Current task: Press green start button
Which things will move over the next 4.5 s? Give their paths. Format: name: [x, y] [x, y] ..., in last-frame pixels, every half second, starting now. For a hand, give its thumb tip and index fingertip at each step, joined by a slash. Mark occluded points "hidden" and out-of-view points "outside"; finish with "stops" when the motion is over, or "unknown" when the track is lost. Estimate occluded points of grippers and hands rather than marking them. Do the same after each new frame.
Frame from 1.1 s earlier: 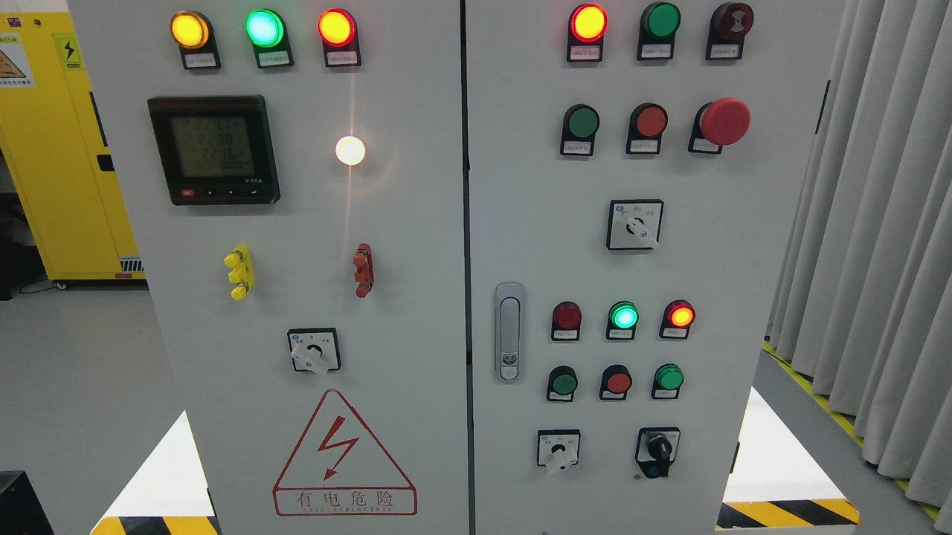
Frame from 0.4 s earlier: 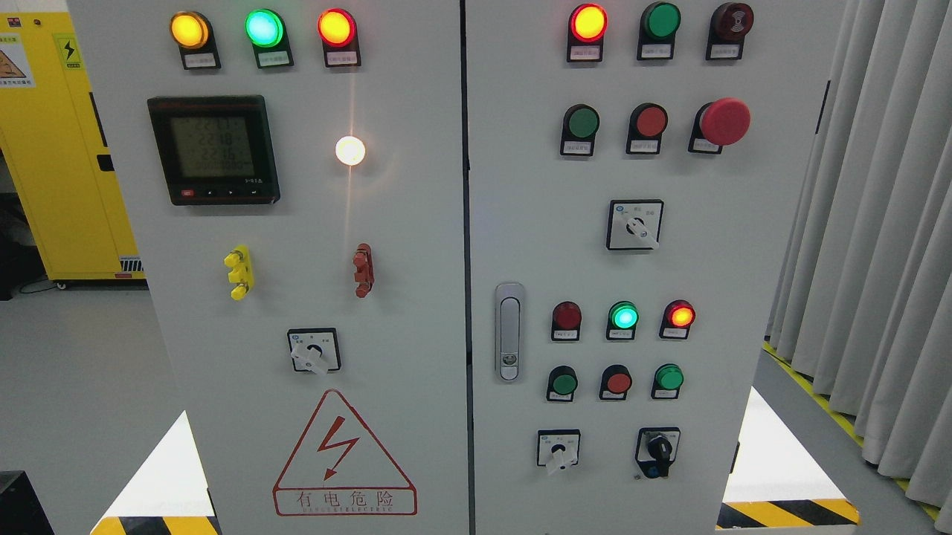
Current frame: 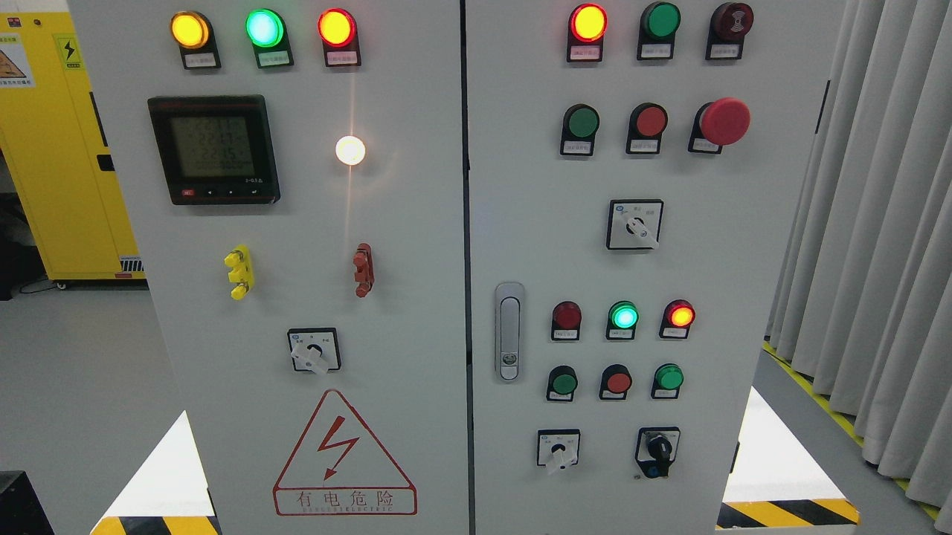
gray robot hand: outside [553, 534]/[550, 498] [553, 511]/[553, 451] [556, 487]/[556, 411] [561, 470]/[560, 399] [567, 454]/[564, 387] [569, 448]/[564, 382] [572, 449]/[570, 382] [584, 450]/[582, 385] [586, 461]/[586, 392]

